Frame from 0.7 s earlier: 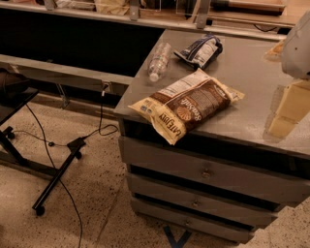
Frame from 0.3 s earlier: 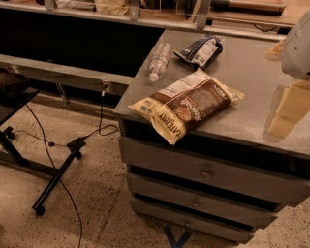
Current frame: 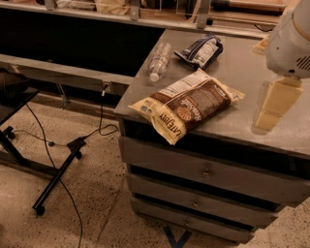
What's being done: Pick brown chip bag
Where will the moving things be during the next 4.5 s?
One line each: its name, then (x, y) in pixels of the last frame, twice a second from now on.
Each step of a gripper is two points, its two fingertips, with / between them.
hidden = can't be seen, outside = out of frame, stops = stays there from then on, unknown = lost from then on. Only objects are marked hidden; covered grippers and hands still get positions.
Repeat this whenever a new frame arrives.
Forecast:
brown chip bag: (186, 105) (186, 105) (186, 105) (186, 105) (186, 106) (186, 105) (186, 103) (186, 101) (194, 94) (202, 88)
robot gripper: (259, 132)/(253, 51) (233, 120)/(221, 47) (215, 119)/(199, 54) (204, 124)/(185, 69) (200, 129)/(179, 85) (198, 127)/(183, 94) (196, 121)/(187, 100) (195, 116)/(189, 103) (202, 108)/(197, 95) (210, 99)/(204, 88)

